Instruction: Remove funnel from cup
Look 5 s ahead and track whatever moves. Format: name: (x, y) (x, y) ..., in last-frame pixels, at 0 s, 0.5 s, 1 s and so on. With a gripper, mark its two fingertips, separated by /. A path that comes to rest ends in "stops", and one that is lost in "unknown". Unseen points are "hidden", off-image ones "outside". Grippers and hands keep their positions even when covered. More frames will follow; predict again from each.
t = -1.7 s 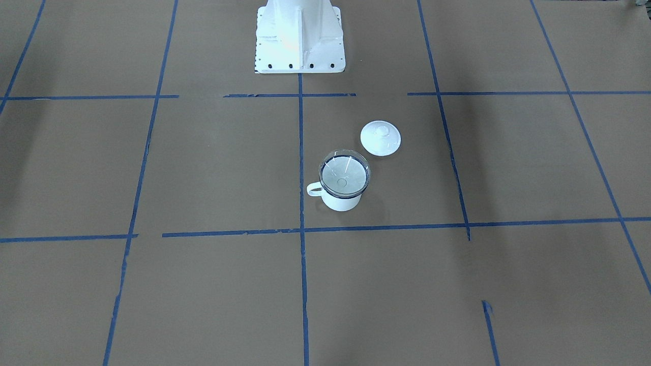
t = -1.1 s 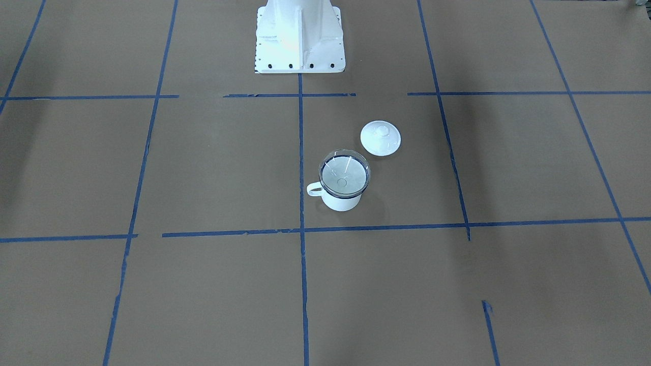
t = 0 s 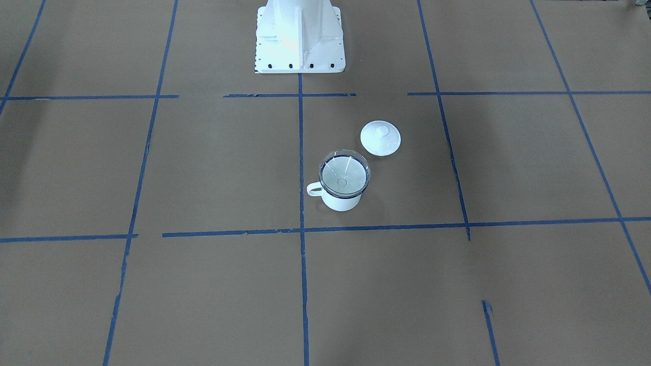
clear funnel: (345, 176) (345, 176) (345, 176) (345, 176) (345, 176) (346, 175) (347, 175) (351, 173) (356, 170) (366, 213) (380, 274)
robot's left gripper: outside outside/(617, 160) (454, 191)/(407, 185) (354, 188)/(312, 194) (343, 181)/(304, 189) (337, 181)/(309, 187) (324, 185)/(322, 185) (324, 164)/(322, 165) (329, 151)/(327, 151) (339, 223)/(337, 224) (385, 298)/(384, 300)

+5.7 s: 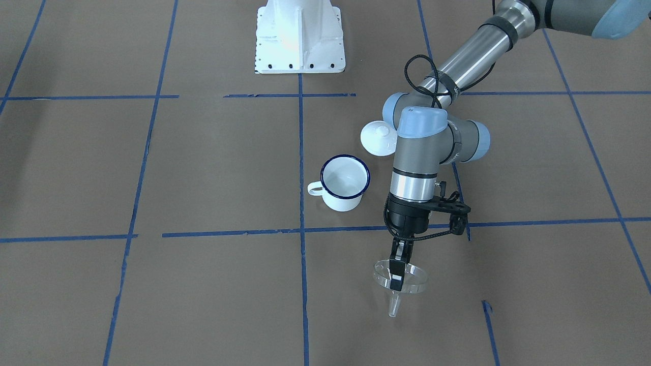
robot's left gripper: (396, 292)/(396, 293) (395, 286)/(394, 288) (392, 277)/(385, 287) (402, 220)/(373, 233) (431, 153)/(393, 162) (403, 131)/(370, 138) (397, 134)/(366, 139) (395, 136)/(369, 140) (392, 137)/(374, 141) stops

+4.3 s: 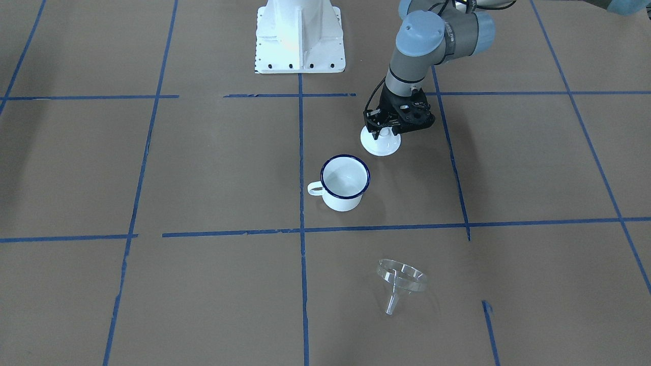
white round lid: (380, 138) (381, 138) (381, 137) (378, 128) (374, 120) (363, 146) (352, 172) (350, 173) stops
robot's left gripper: (392, 136)/(374, 140) (393, 136)/(375, 140) (389, 137)/(378, 139) (391, 125)/(379, 128) (383, 115)/(370, 119) (370, 144)/(356, 150) (362, 168)/(348, 174) (359, 174)/(345, 180) stops

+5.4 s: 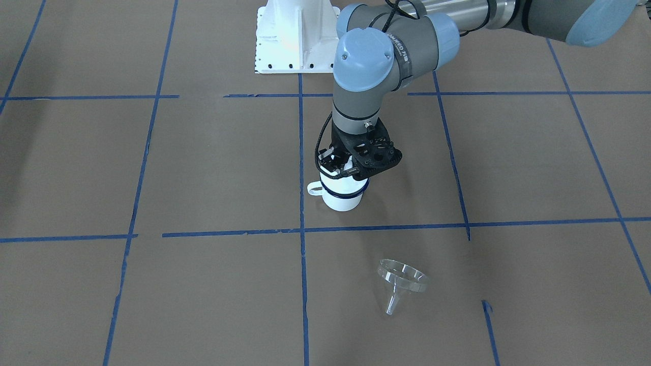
robot's left gripper: (353, 169)/(339, 175) (356, 170)/(343, 176) (362, 168)/(339, 177) (396, 155)/(356, 162) (569, 171)/(518, 165) outside outside outside stops

